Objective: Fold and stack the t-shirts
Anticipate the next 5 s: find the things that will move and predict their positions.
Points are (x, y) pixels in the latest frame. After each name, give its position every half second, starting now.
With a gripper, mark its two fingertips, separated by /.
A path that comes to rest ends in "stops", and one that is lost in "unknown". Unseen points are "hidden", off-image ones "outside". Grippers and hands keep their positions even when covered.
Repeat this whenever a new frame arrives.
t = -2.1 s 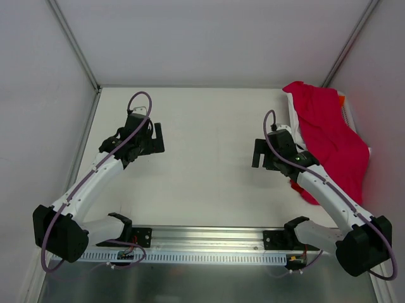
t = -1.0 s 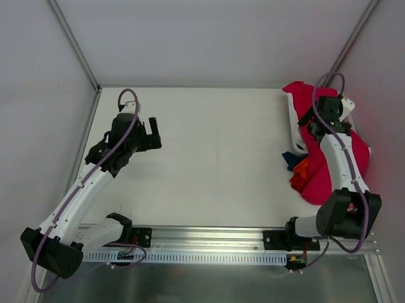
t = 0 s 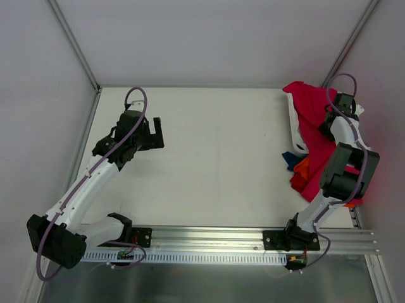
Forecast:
crimson t-shirt: (329, 142) (320, 140) (306, 134) (267, 124) (201, 119) (184, 100) (205, 120) (206, 130) stops
robot's right gripper: (324, 134)/(329, 138) (312, 125)/(312, 125) (297, 108)/(297, 108) (251, 77)/(251, 77) (182, 106)/(182, 106) (193, 46)/(193, 46) (199, 108)/(199, 108) (189, 114)/(208, 110) (224, 108)/(244, 108) (208, 117)/(226, 116) (207, 121)/(225, 120)

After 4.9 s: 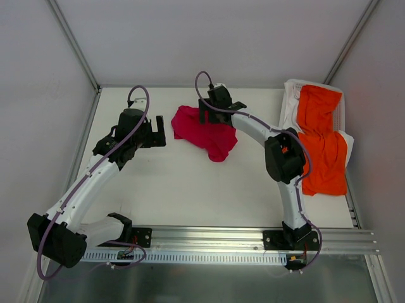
crimson t-shirt: (206, 130) (206, 130) (206, 130) (204, 131) (204, 131) (205, 131) (206, 132) (206, 134) (206, 134) (212, 140) (213, 141)
robot's right gripper: (203, 120)/(221, 119) (216, 117)/(234, 117) (209, 119)/(227, 119) (203, 122)/(221, 121) (203, 107)/(222, 105) (201, 122)/(219, 119) (205, 125)/(218, 124) (209, 120)/(217, 119) (210, 131)/(227, 129) (224, 147)/(241, 146) (233, 149)/(253, 150)

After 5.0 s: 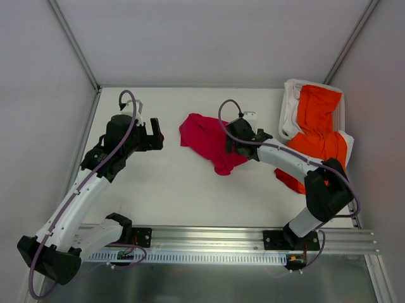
crimson t-shirt: (213, 141) (213, 141) (213, 138) (214, 138) (213, 137) (207, 144) (170, 185) (208, 191) (212, 196) (220, 199) (228, 201)
robot's left gripper: (139, 137)/(163, 136) (139, 136)/(162, 136) (138, 137)/(162, 137) (137, 137)/(161, 137) (139, 138)/(163, 138) (138, 138)/(162, 138) (136, 137)/(160, 137) (139, 137)/(163, 138) (152, 140)/(174, 141) (182, 170)/(203, 173) (172, 181)/(194, 183)
robot's right gripper: (233, 148)/(252, 149) (236, 163)/(253, 164) (235, 153)/(248, 155) (240, 150)/(240, 150) (222, 139)/(222, 139) (176, 136)/(176, 136) (205, 79)/(205, 79) (232, 103)/(232, 103) (248, 105)/(248, 105) (303, 144)/(303, 144) (319, 152)/(319, 152)

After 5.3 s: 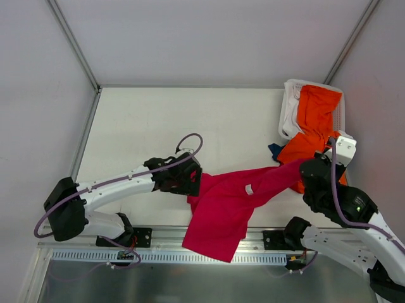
crimson t-shirt: (234, 203) (233, 203) (232, 203) (232, 203) (232, 204) (223, 190) (203, 162) (205, 157) (202, 162) (201, 162) (198, 155)
robot's left gripper: (174, 189)/(196, 192) (178, 197)/(198, 203) (183, 192)/(198, 196) (186, 194)/(196, 196) (192, 195)/(193, 195) (189, 156)/(189, 156) (132, 111)/(133, 111) (75, 108)/(75, 108) (105, 92)/(106, 92) (176, 85)/(177, 86) (151, 86)/(151, 86)
robot's right gripper: (332, 155)/(332, 155) (324, 154)/(324, 154) (320, 154)/(320, 154) (319, 155)/(319, 155) (319, 156)/(319, 156) (289, 142)/(289, 142) (289, 111)/(289, 111) (309, 121)/(309, 121) (285, 86)/(285, 86) (248, 92)/(248, 92) (242, 97)/(242, 97)

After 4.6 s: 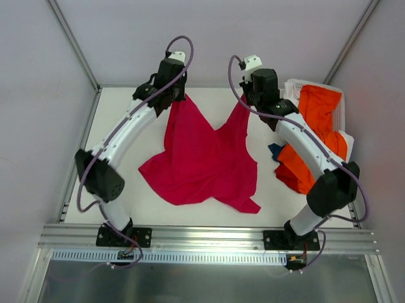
crimson t-shirt: (204, 160) (196, 153) (192, 131) stops
robot's left gripper: (178, 91)/(178, 91) (146, 82)/(147, 82) (119, 80)/(120, 80) (122, 92)/(123, 92) (115, 86)/(119, 85) (95, 81)/(114, 71) (129, 135)/(147, 124) (128, 167)/(145, 156) (129, 169)/(145, 157) (129, 171)/(145, 160) (129, 173)/(146, 162)
robot's right gripper: (250, 91)/(250, 91) (243, 97)/(243, 97) (250, 70)/(250, 70) (247, 86)/(247, 86) (245, 76)/(253, 74) (255, 71)/(273, 70) (248, 120)/(271, 124) (238, 176)/(260, 181) (218, 195)/(239, 197) (224, 189)/(244, 192) (227, 188)/(233, 188)

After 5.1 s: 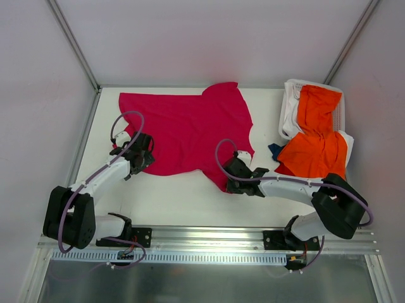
robot's left gripper: (129, 173)/(146, 162) (128, 175)/(142, 165) (127, 180)/(140, 168) (129, 182)/(142, 170) (125, 181)/(136, 169) (117, 174)/(125, 163) (113, 159)/(120, 149) (109, 161)/(116, 151) (112, 156)/(118, 147) (120, 153)/(120, 153) (118, 162)/(118, 162)
robot's right gripper: (228, 188)/(231, 188) (227, 178)/(227, 178) (235, 163)/(235, 163) (236, 192)/(257, 194) (240, 182)/(264, 185) (231, 175)/(254, 175) (232, 172)/(254, 172) (229, 172)/(252, 171) (230, 173)/(252, 173) (232, 174)/(254, 174) (234, 176)/(256, 176)

